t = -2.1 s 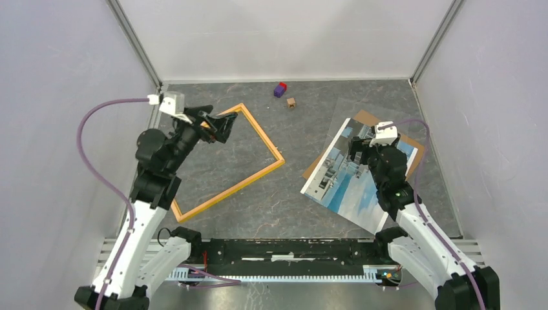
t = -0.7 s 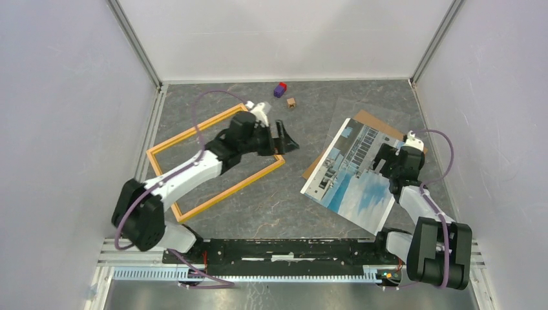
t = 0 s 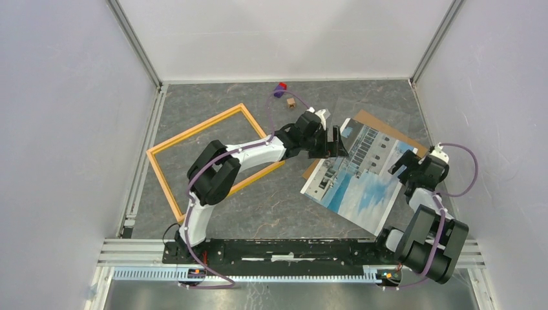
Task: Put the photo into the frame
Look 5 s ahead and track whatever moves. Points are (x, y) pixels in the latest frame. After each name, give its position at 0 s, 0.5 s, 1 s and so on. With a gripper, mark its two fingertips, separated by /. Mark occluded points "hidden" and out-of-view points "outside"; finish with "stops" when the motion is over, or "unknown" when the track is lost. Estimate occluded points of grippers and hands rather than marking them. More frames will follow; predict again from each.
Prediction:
photo of building and sky: (360, 174) (360, 174) (358, 173) (352, 172) (350, 171) (344, 170) (342, 169) (339, 167) stops
clear plastic sheet: (370, 146) (370, 146) (368, 145) (364, 145) (362, 144) (356, 143) (354, 142) stops
brown backing board: (365, 163) (365, 163) (362, 162) (358, 162) (355, 161) (350, 159) stops
robot's left gripper: (328, 156)/(347, 155) (324, 165)/(343, 162) (324, 165)/(343, 162) (321, 164)/(340, 160) (318, 161)/(336, 157) (316, 159)/(333, 154) (314, 156)/(330, 151) (306, 154)/(323, 150) (297, 131)/(316, 129) (294, 146)/(313, 144) (298, 150)/(315, 148)
robot's right gripper: (394, 166)/(413, 179) (389, 168)/(407, 182) (384, 170)/(402, 182) (375, 174)/(393, 184) (369, 175)/(389, 184) (360, 180)/(379, 189) (358, 178)/(374, 188) (356, 178)/(372, 188) (353, 178)/(371, 184) (355, 181)/(372, 188) (358, 183)/(376, 191)

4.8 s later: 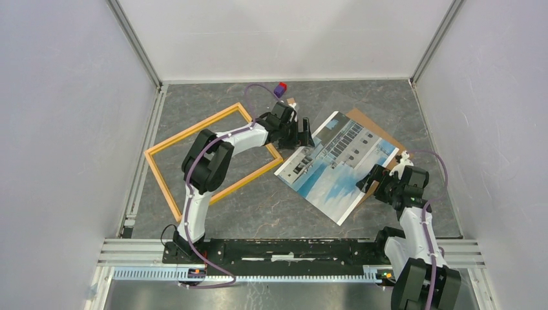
photo of building and sky: (337, 165) (341, 162) (345, 158) (349, 155) (351, 155) (355, 170) stops
clear plastic sheet: (351, 140) (353, 139) (355, 137) (357, 135) (358, 133) (360, 141) stops
brown backing board: (345, 159) (349, 157) (354, 154) (357, 152) (358, 150) (360, 161) stops
robot's left gripper: (295, 148)/(314, 146) (300, 152)/(317, 147) (305, 145)/(318, 136) (312, 135)/(317, 124) (313, 134)/(320, 127) (309, 167)/(319, 160) (314, 142)/(327, 135) (319, 149)/(332, 140) (328, 137)/(333, 126) (330, 141)/(333, 133) (325, 152)/(327, 150)
robot's right gripper: (357, 183)/(375, 192) (359, 180)/(378, 188) (361, 177)/(380, 185) (362, 175)/(381, 182) (363, 176)/(383, 183) (378, 174)/(400, 184) (378, 177)/(400, 187) (377, 173)/(398, 183) stops

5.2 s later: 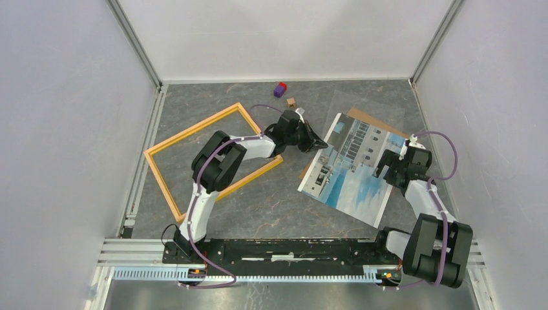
clear plastic sheet: (360, 139) (328, 137) (276, 143) (271, 146) stops
robot's left gripper: (327, 146)/(327, 146) (291, 139)/(291, 139) (237, 160)/(237, 160) (210, 162)/(229, 160) (235, 138)/(258, 138) (248, 138)/(271, 143) (213, 127)/(239, 130) (209, 124)/(235, 125) (212, 124)/(237, 126) (220, 125)/(245, 128) (222, 126)/(246, 128)
robot's right gripper: (375, 172)/(397, 181) (370, 165)/(392, 172) (344, 174)/(365, 174) (329, 173)/(349, 171) (308, 170)/(324, 169) (295, 182)/(309, 180) (268, 192)/(284, 186) (295, 169)/(316, 161) (292, 131)/(312, 126) (290, 107)/(305, 104) (289, 117)/(300, 117)

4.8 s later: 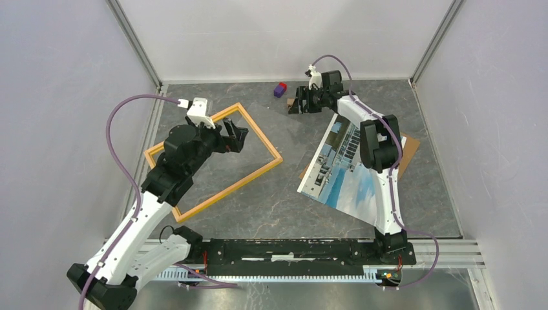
clear plastic sheet: (270, 146) (270, 146) (260, 150) (245, 160) (245, 163) (244, 165) (241, 167) (229, 167) (220, 163) (216, 159) (214, 159)
robot's right gripper: (290, 112)/(302, 111) (290, 124)/(298, 124) (295, 143)/(301, 144) (296, 156)/(300, 157) (291, 159)/(294, 161) (289, 155)/(289, 155) (283, 146)/(283, 146) (272, 141)/(272, 141) (267, 137)/(267, 137) (262, 135)/(262, 135) (259, 132)/(259, 132)

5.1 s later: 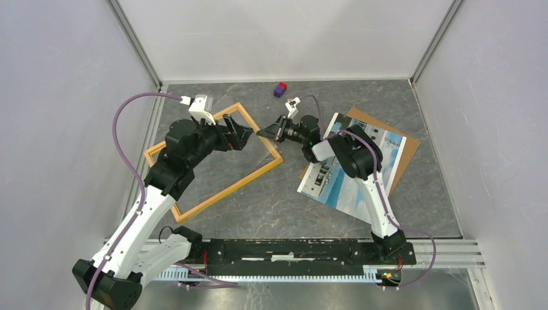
robot's right gripper: (258, 132)/(258, 132) (257, 132)/(257, 132) (260, 135)/(260, 135) (260, 137)/(260, 137) (259, 139)/(259, 139) (259, 142)/(260, 142) (261, 146)/(266, 146) (266, 150)/(275, 147) (269, 148)/(272, 146) (267, 149)/(270, 147) (270, 151)/(275, 148)

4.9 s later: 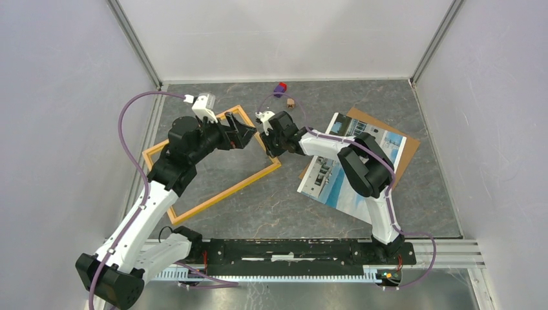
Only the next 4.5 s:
wooden picture frame: (210, 162) (217, 161) (223, 158) stops
clear plastic sheet: (210, 162) (217, 161) (223, 158) stops
robot's left gripper: (235, 128)/(255, 128) (229, 126)/(249, 125) (232, 130)/(252, 128) (230, 133)/(250, 130) (232, 134)/(252, 131) (254, 141)/(273, 141) (289, 183)/(306, 182) (294, 186)/(312, 182) (301, 187)/(314, 182) (307, 182)/(314, 179)
robot's right gripper: (269, 152)/(274, 148) (277, 149)/(283, 145) (285, 140)/(286, 139) (276, 128)/(286, 120) (283, 134)/(297, 125) (318, 170)/(336, 163) (341, 177)/(362, 177) (338, 176)/(357, 179) stops

